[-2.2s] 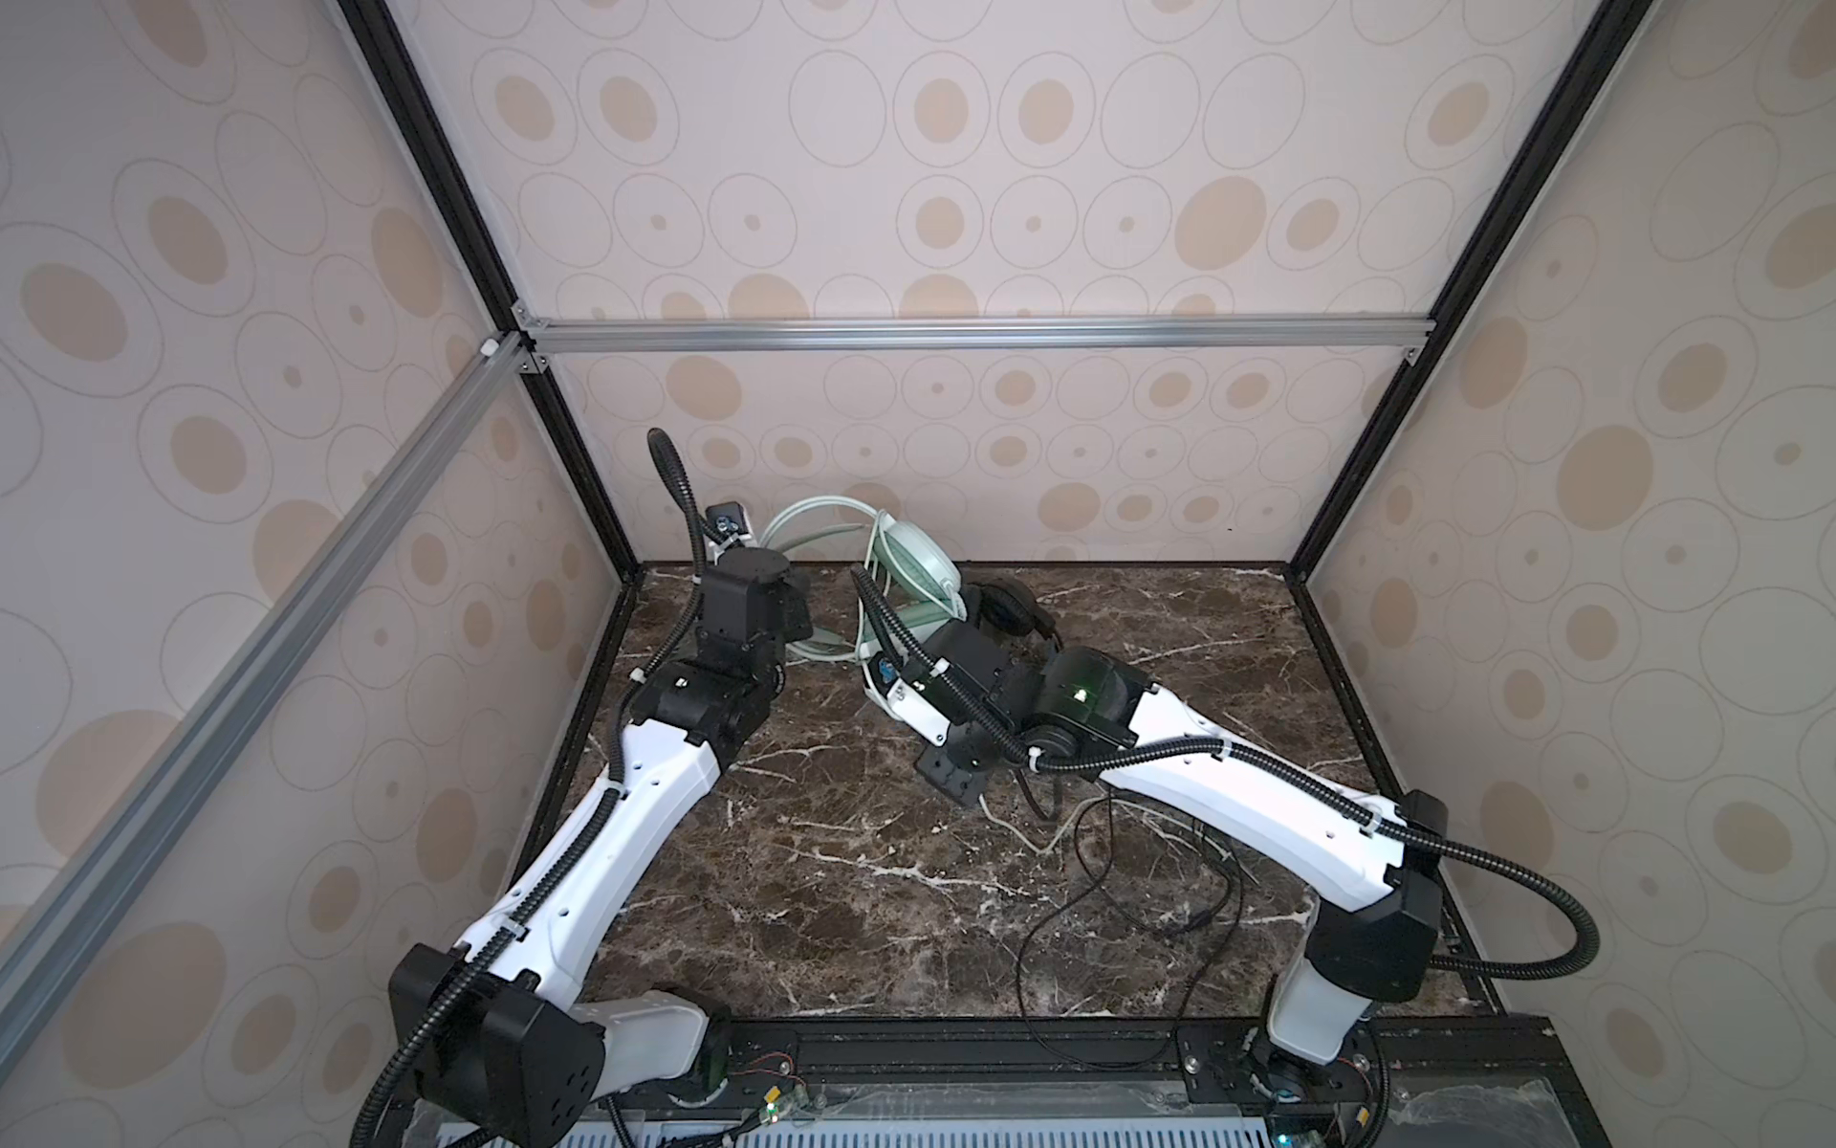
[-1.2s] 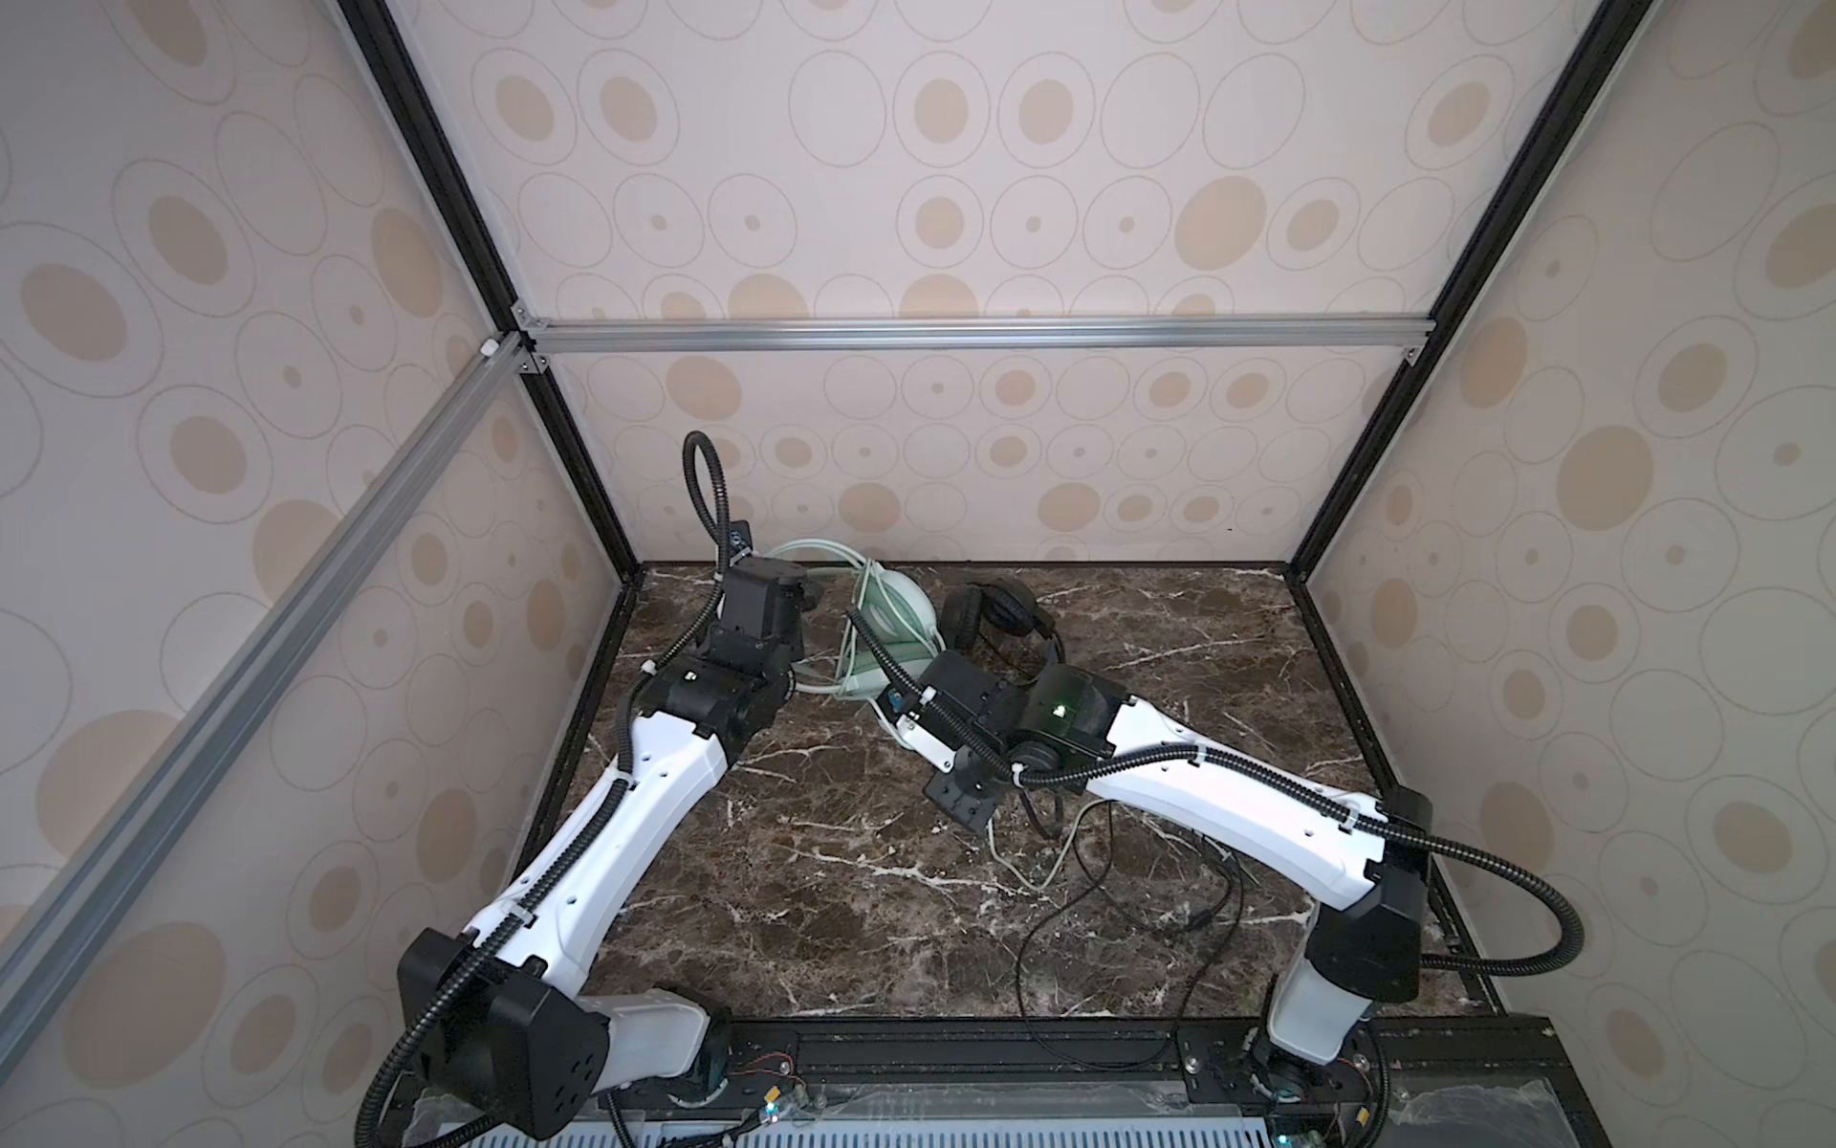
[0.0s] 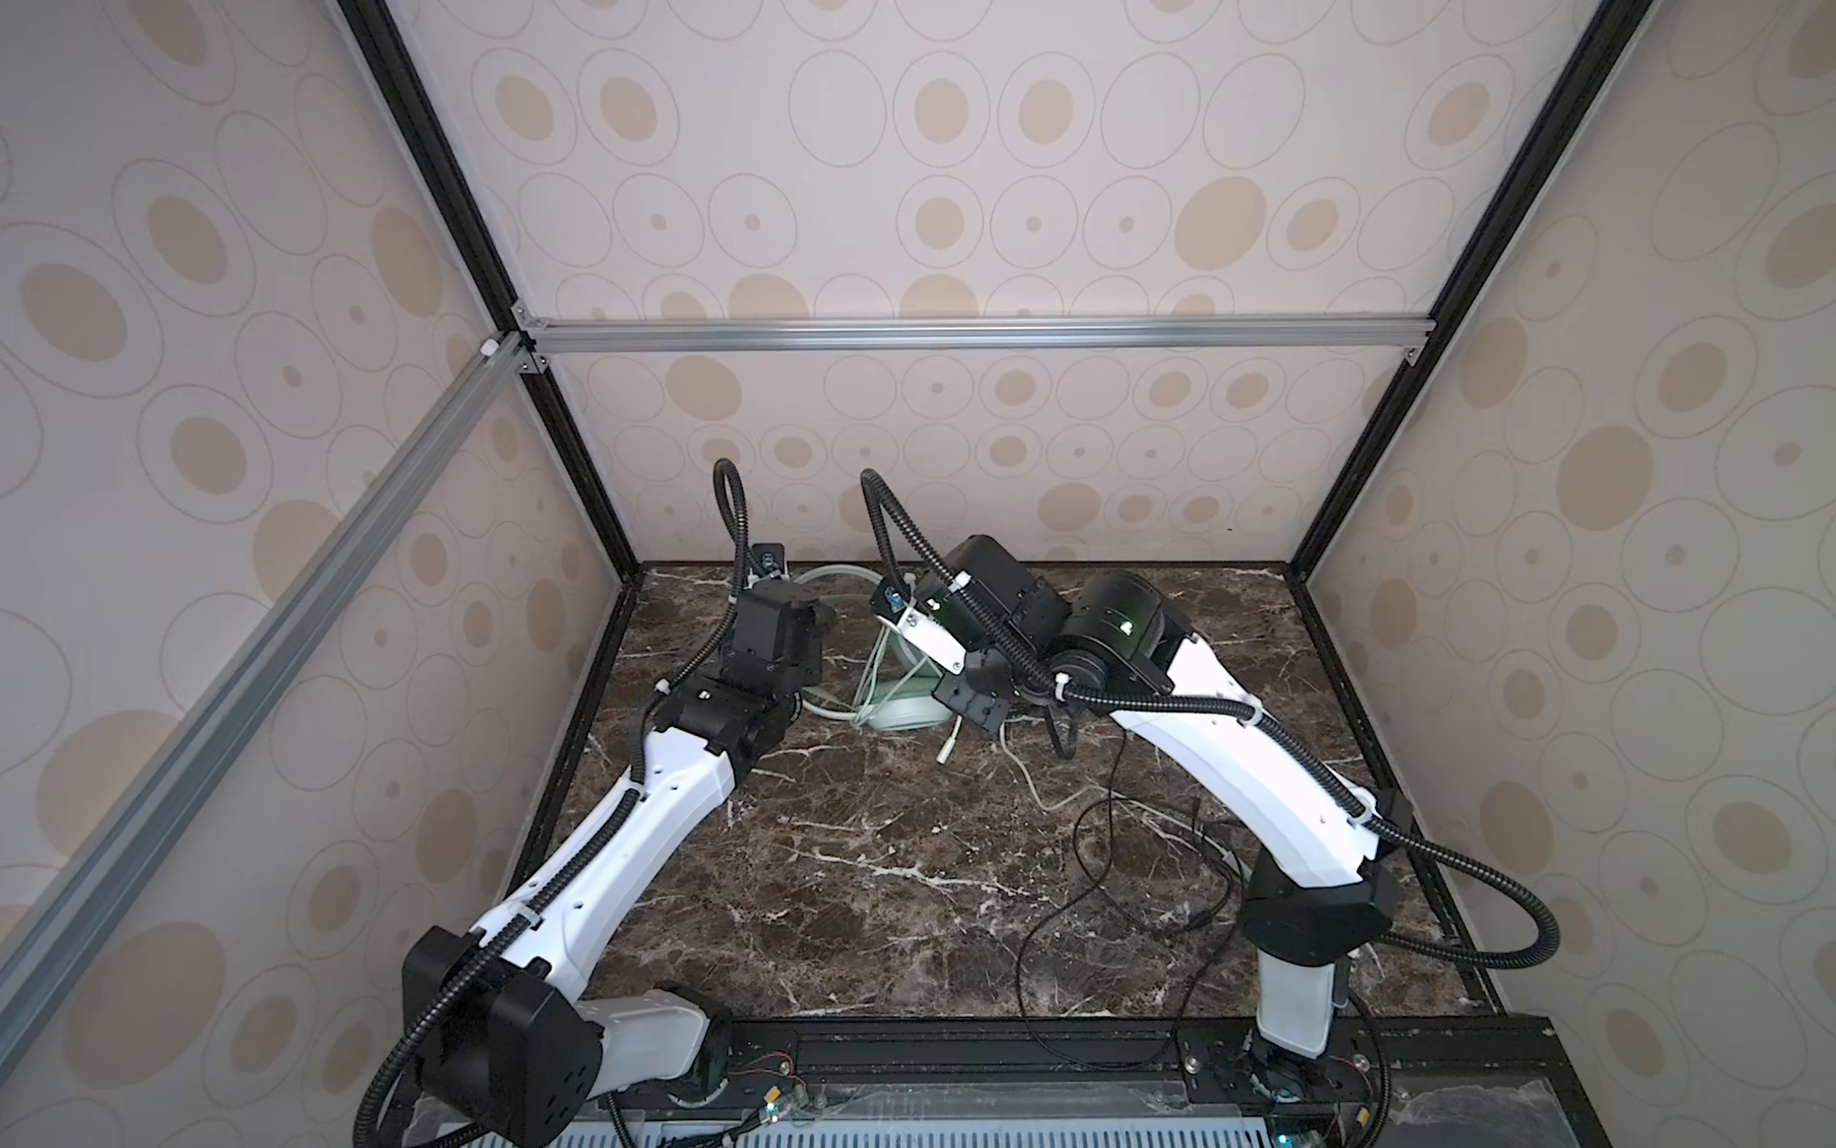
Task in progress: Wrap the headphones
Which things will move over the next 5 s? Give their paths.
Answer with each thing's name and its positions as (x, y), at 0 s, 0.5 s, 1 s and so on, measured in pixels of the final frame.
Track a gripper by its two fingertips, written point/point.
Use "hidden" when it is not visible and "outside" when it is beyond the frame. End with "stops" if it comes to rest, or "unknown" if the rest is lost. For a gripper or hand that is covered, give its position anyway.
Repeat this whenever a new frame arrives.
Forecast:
mint green wired headphones: (886, 654) (900, 689) (912, 705) (925, 710) (931, 700) (945, 677) (957, 628) (970, 538) (968, 503) (951, 495) (948, 480)
left gripper: (803, 640)/(809, 654) (811, 668)/(813, 685) (820, 678)/(820, 696) (831, 680)/(830, 701) (839, 664)/(836, 688) (847, 630)/(844, 659) (855, 575)/(849, 603) (860, 493)/(849, 517) (858, 470)/(847, 492) (842, 474)/(834, 494) (841, 468)/(834, 488)
right gripper: (944, 697)/(953, 706) (970, 668)/(979, 676) (977, 649)/(986, 657) (998, 637)/(1006, 646) (1009, 638)/(1015, 647) (1025, 646)/(1031, 654) (1032, 665)/(1038, 674) (1025, 682)/(1031, 691) (1013, 695)/(1018, 704) (998, 726)/(1003, 734) (957, 723)/(963, 731)

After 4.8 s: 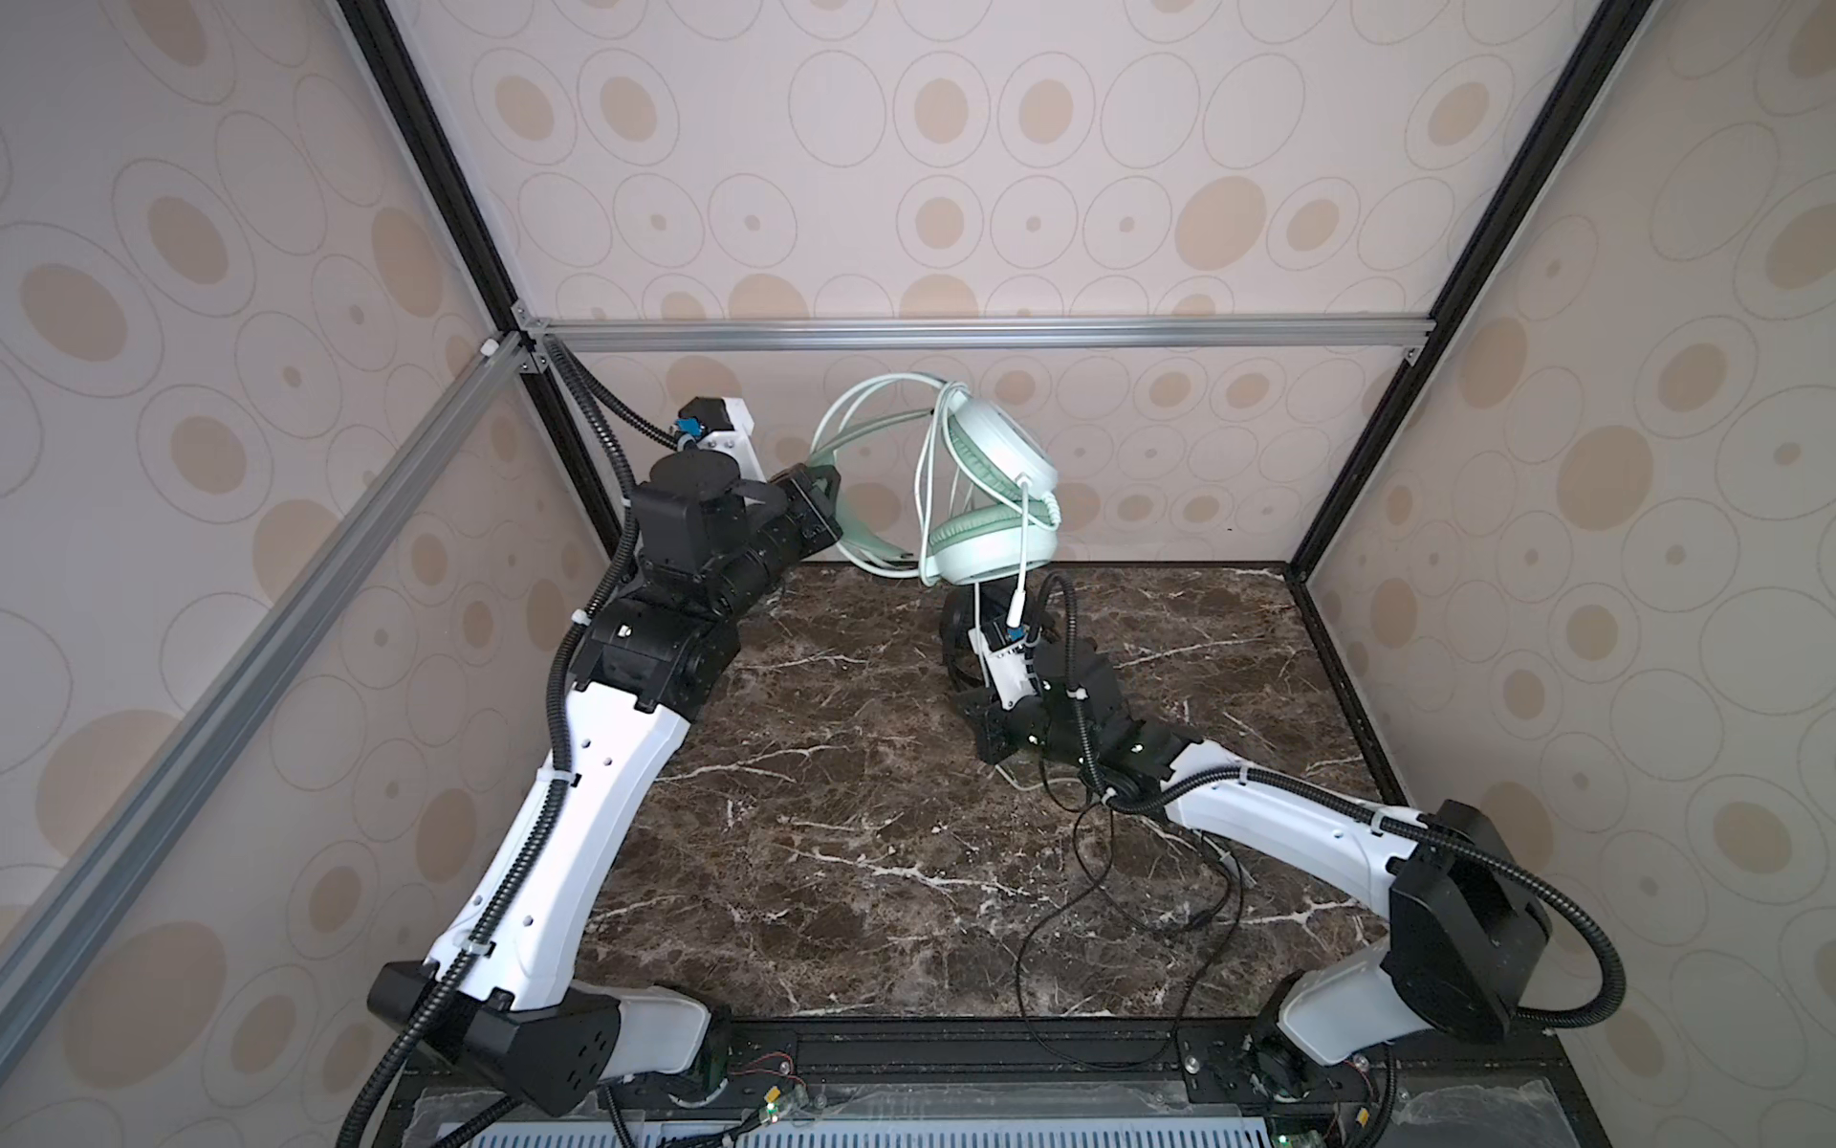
mint green wired headphones: (944, 485) (955, 474) (947, 478) (939, 482) (921, 530) (902, 573) (896, 611) (904, 653) (917, 692) (926, 704) (933, 702)
left gripper: (835, 471)/(829, 491) (849, 465)/(841, 485) (839, 476)/(839, 495) (830, 487)/(838, 504) (828, 525)/(835, 542) (823, 561)/(829, 578) (823, 591)/(829, 608) (829, 627)/(834, 644) (840, 659)/(841, 677) stops
right gripper: (975, 738)/(981, 746) (929, 700)/(935, 709) (916, 716)/(921, 724) (902, 731)/(908, 739) (914, 740)/(921, 749) (924, 728)/(933, 737) (933, 704)/(941, 712) (939, 701)/(948, 710) (953, 686)/(961, 695) (992, 646)/(1000, 655) (1032, 623)/(1038, 632)

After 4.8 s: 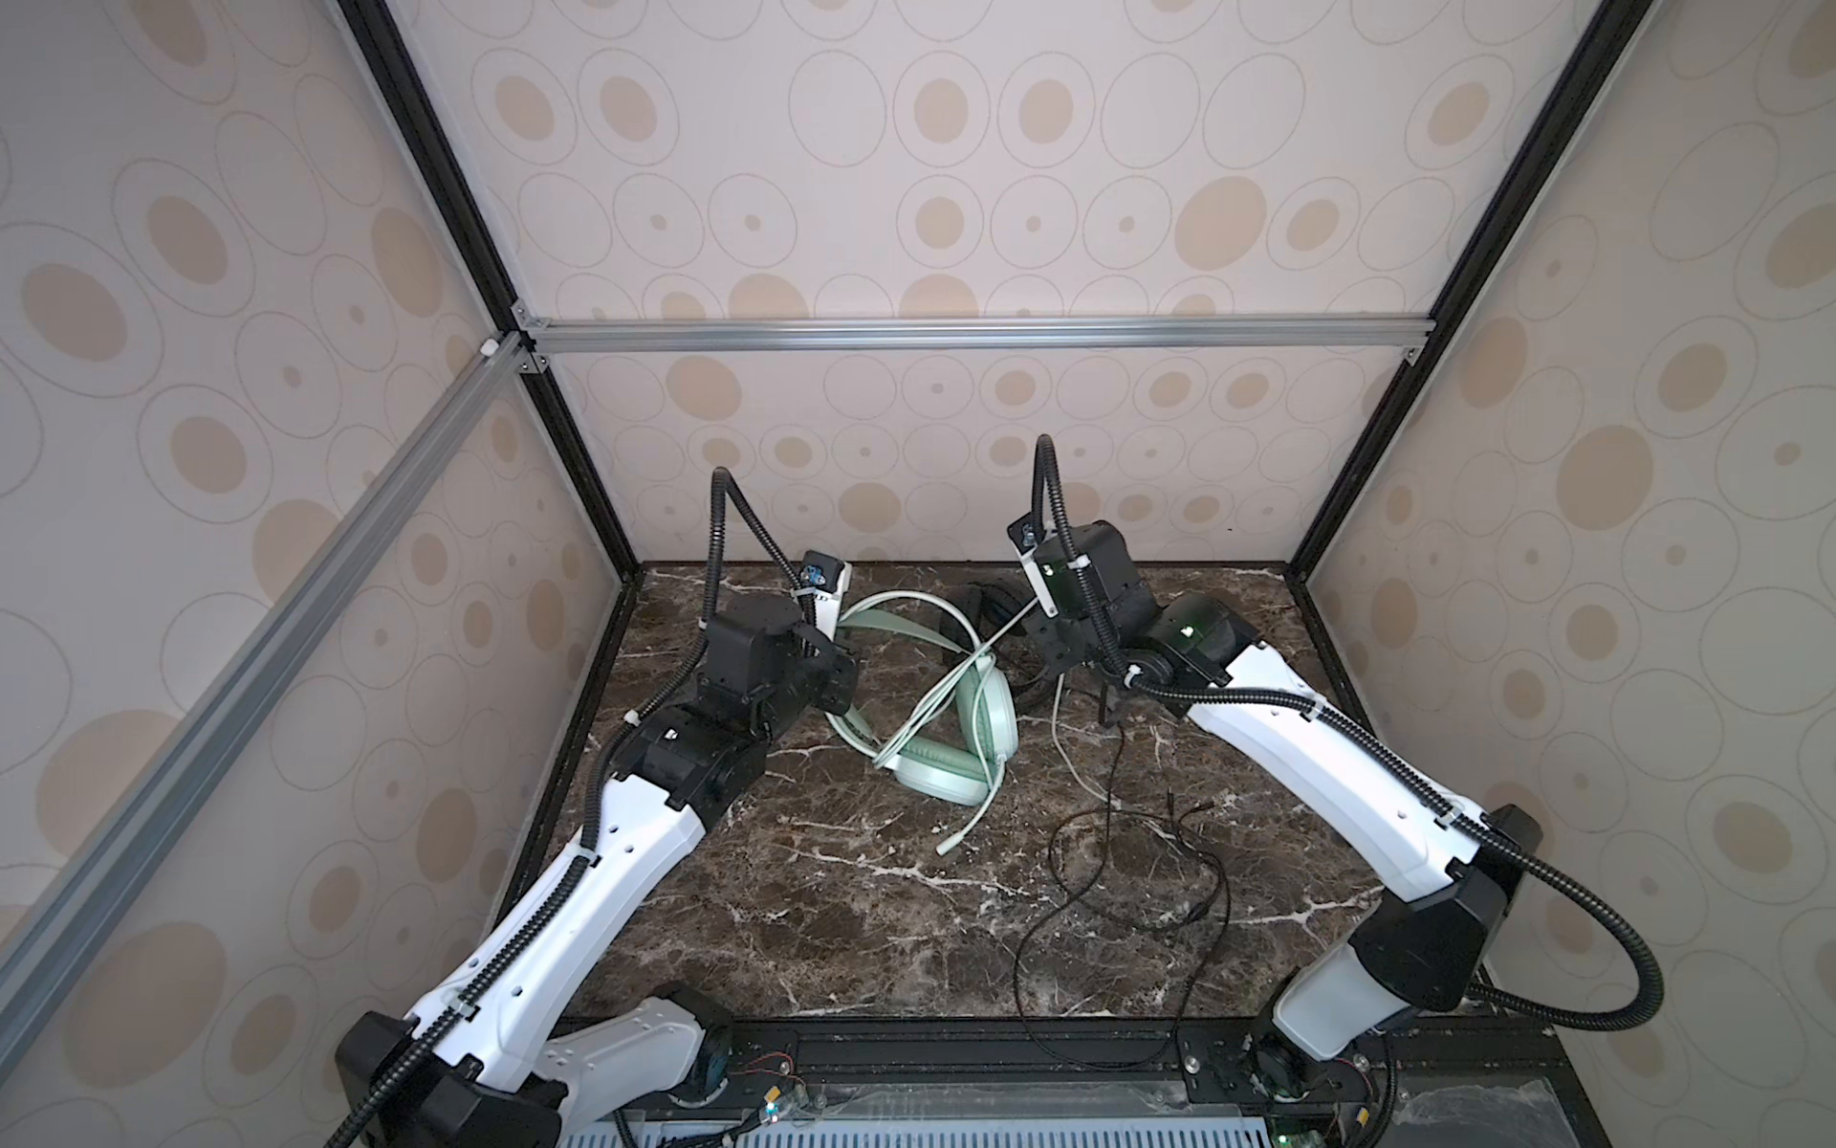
mint green wired headphones: (929, 706) (941, 694) (954, 682) (973, 665) (993, 628) (1005, 575) (1010, 536) (1007, 514) (996, 501) (983, 492) (974, 489)
left gripper: (846, 669)/(843, 689) (856, 644)/(852, 667) (867, 619)/(861, 645) (882, 594)/(871, 620) (898, 551)/(882, 572) (899, 496)/(880, 515) (895, 463)/(875, 481) (889, 447)/(869, 464) (878, 439)/(858, 457) (866, 437)/(846, 454) (861, 438)/(840, 456)
right gripper: (1030, 626)/(1036, 634) (1036, 617)/(1042, 626) (1043, 611)/(1049, 619) (1049, 609)/(1055, 617) (1057, 626)/(1063, 634) (1062, 645)/(1068, 653) (1064, 659)/(1070, 668) (1060, 671)/(1066, 680) (1052, 681)/(1057, 690) (1041, 693)/(1047, 701) (1028, 708)/(1033, 716)

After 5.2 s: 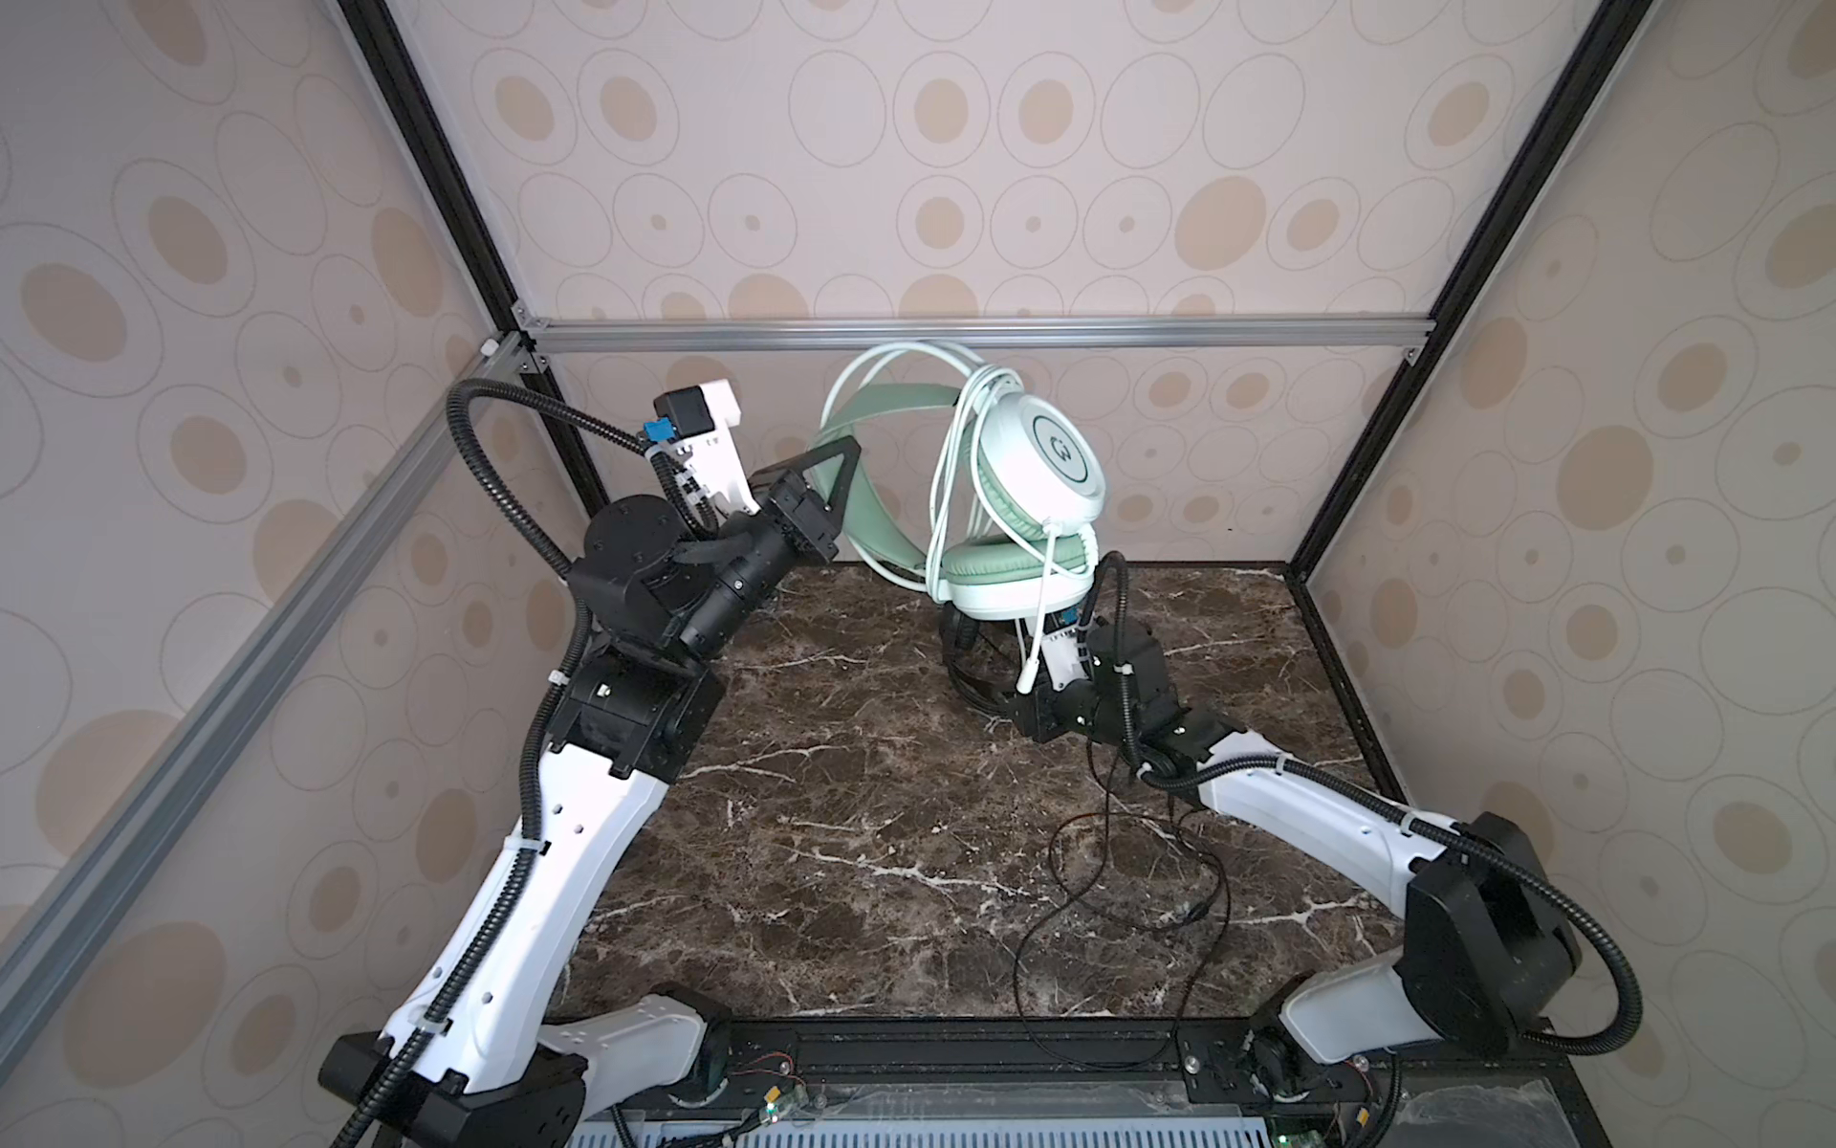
mint green wired headphones: (970, 488) (964, 488) (961, 479) (951, 454) (937, 467) (922, 487) (907, 530) (893, 620) (895, 685) (914, 729) (926, 740)
left gripper: (858, 439)/(838, 456) (855, 442)/(835, 459) (852, 439)/(832, 456) (839, 432)/(822, 449) (829, 453)/(816, 470) (819, 479)/(810, 496) (813, 523)/(808, 540) (817, 603)/(814, 620) (820, 665)/(817, 685) (831, 693)/(828, 713) (843, 697)/(840, 717)
right gripper: (1021, 715)/(1027, 723) (1027, 720)/(1033, 729) (1021, 723)/(1027, 732) (986, 733)/(992, 742) (961, 765)/(968, 774) (939, 800)/(947, 809) (919, 811)/(928, 820) (905, 774)/(913, 783) (933, 718)/(942, 727) (970, 680)/(979, 688) (991, 677)/(1000, 686)

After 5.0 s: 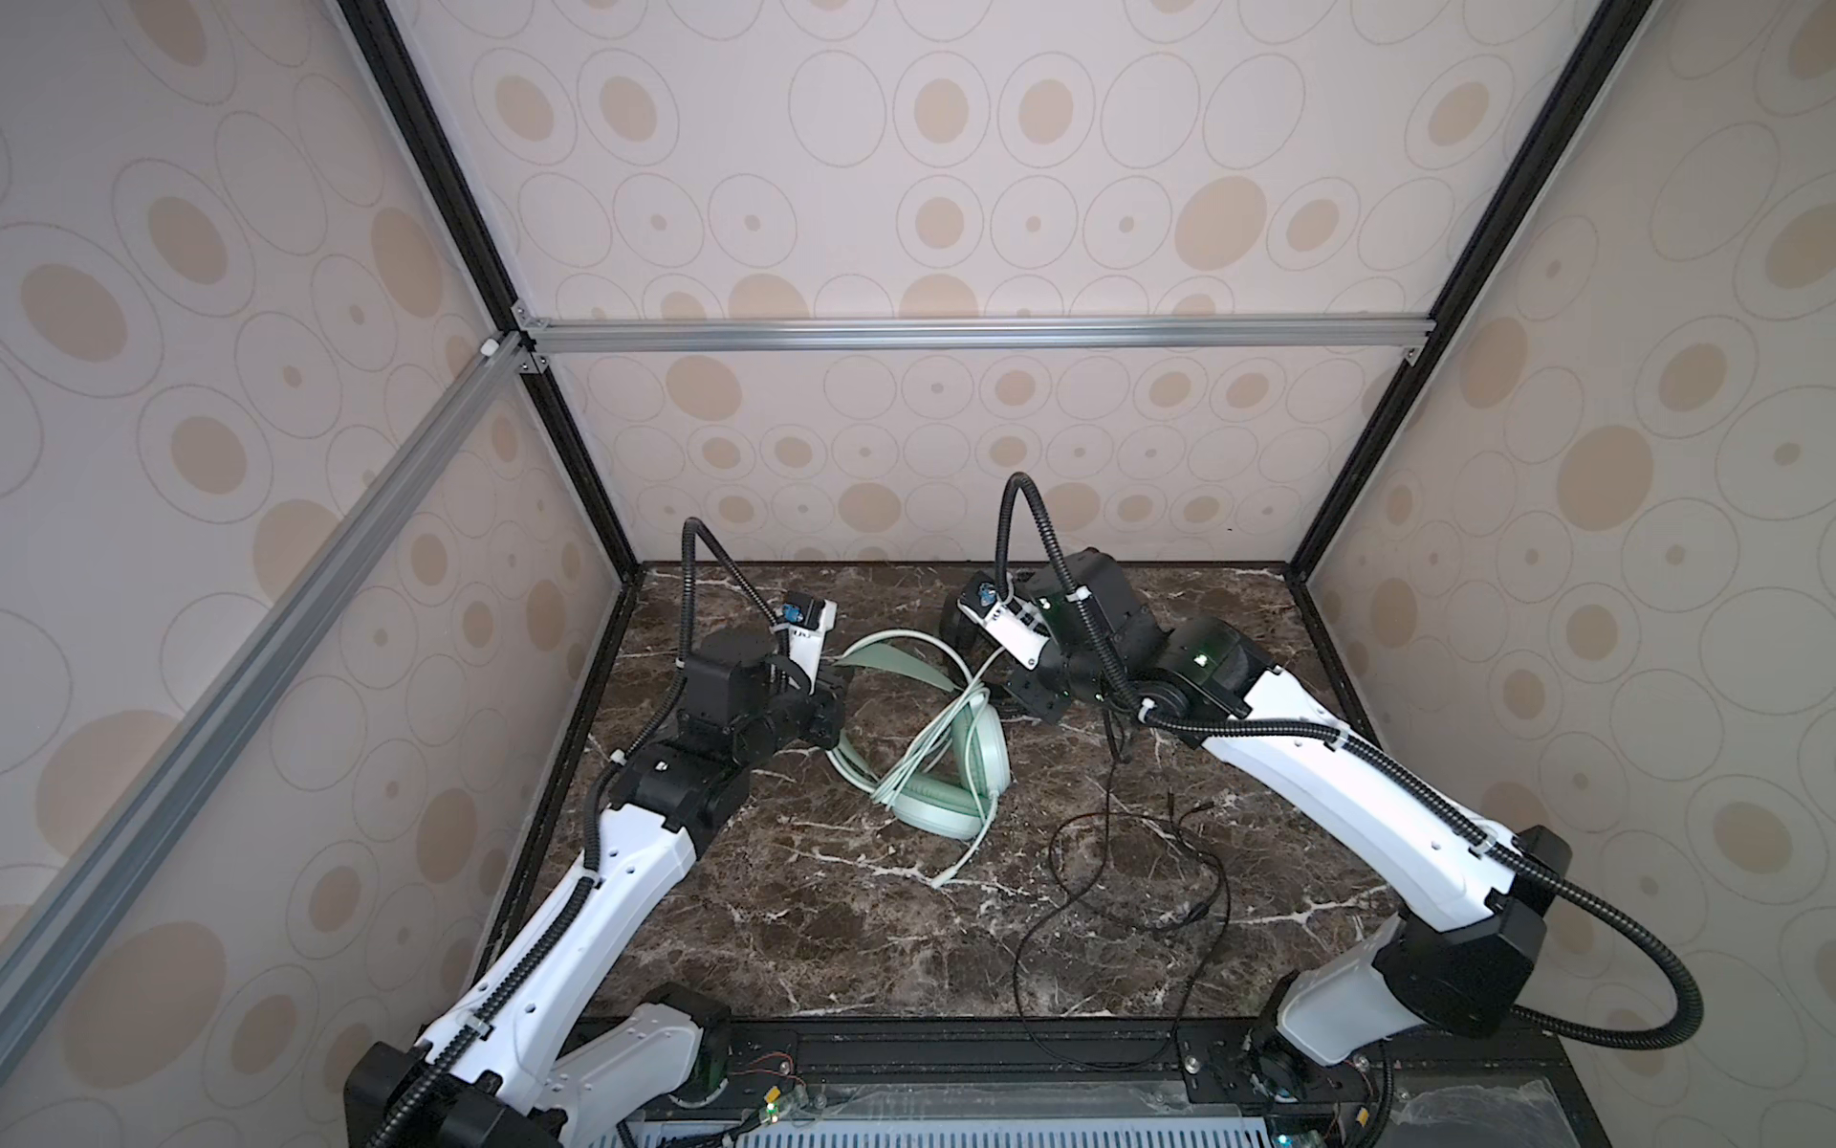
mint green wired headphones: (927, 740) (927, 721) (918, 699) (918, 691) (917, 692) (916, 700) (918, 703) (924, 712) stops
right gripper: (993, 677)/(1001, 686) (940, 711)/(949, 719) (886, 744)/(895, 753) (885, 735)/(893, 743) (907, 713)/(915, 722) (960, 680)/(969, 688) (984, 657)/(993, 666) (998, 643)/(1007, 651) (1010, 654)/(1018, 663) (1004, 668)/(1013, 676) (999, 681)/(1007, 689)

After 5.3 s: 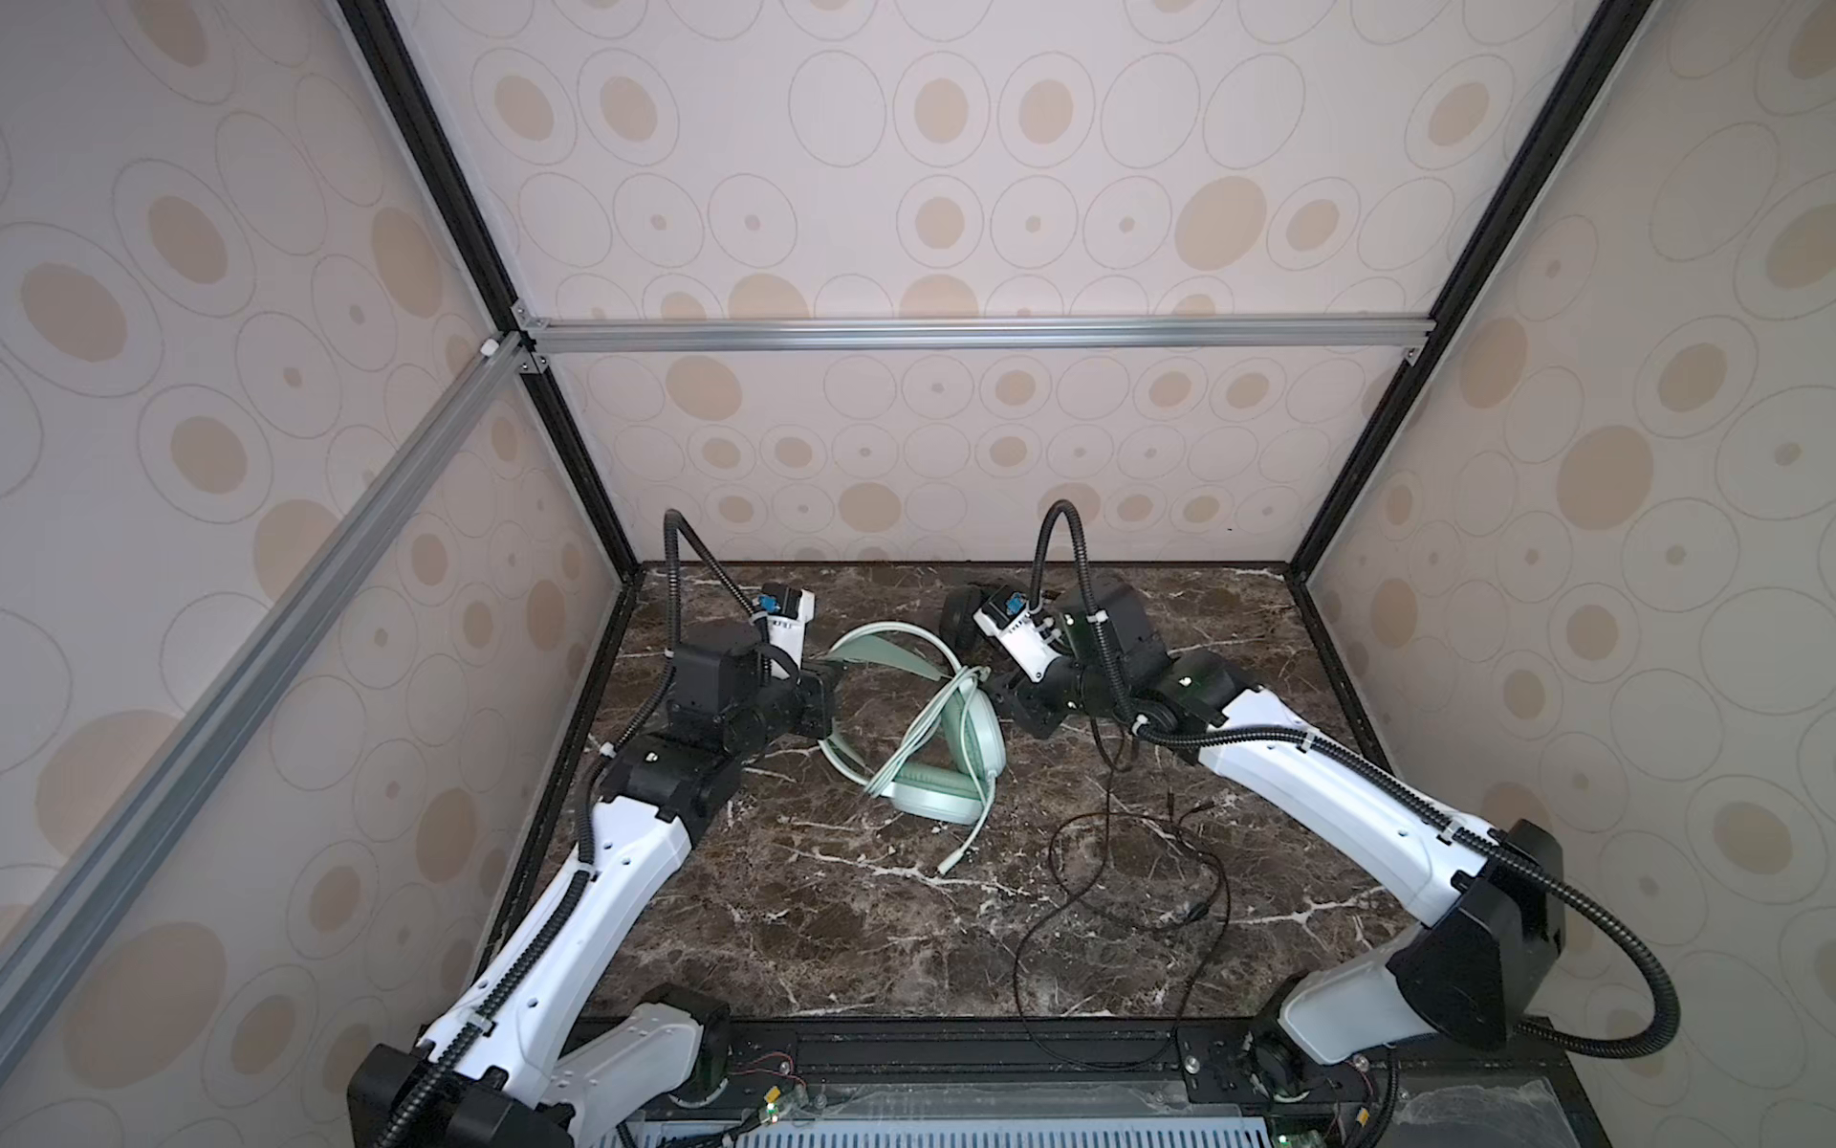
mint green wired headphones: (921, 729) (911, 735) (882, 739) (840, 722) (802, 682) (793, 674) stops
left gripper: (835, 683)/(829, 706) (828, 692)/(823, 713) (801, 707)/(799, 726) (764, 702)/(762, 719) (732, 665)/(729, 679) (728, 647)/(722, 667) (730, 633)/(721, 662) (776, 626)/(767, 659) (966, 645)/(963, 674) (1021, 679)/(1004, 707) (1018, 686)/(1001, 712)
right gripper: (995, 689)/(1004, 697) (1007, 689)/(1021, 716) (1017, 692)/(1034, 721) (1017, 679)/(1034, 708) (1013, 656)/(1028, 685) (1013, 651)/(1027, 680) (1013, 650)/(1027, 680) (1025, 654)/(1040, 685) (1079, 682)/(1094, 714) (1094, 715)/(1108, 746) (1099, 715)/(1113, 746)

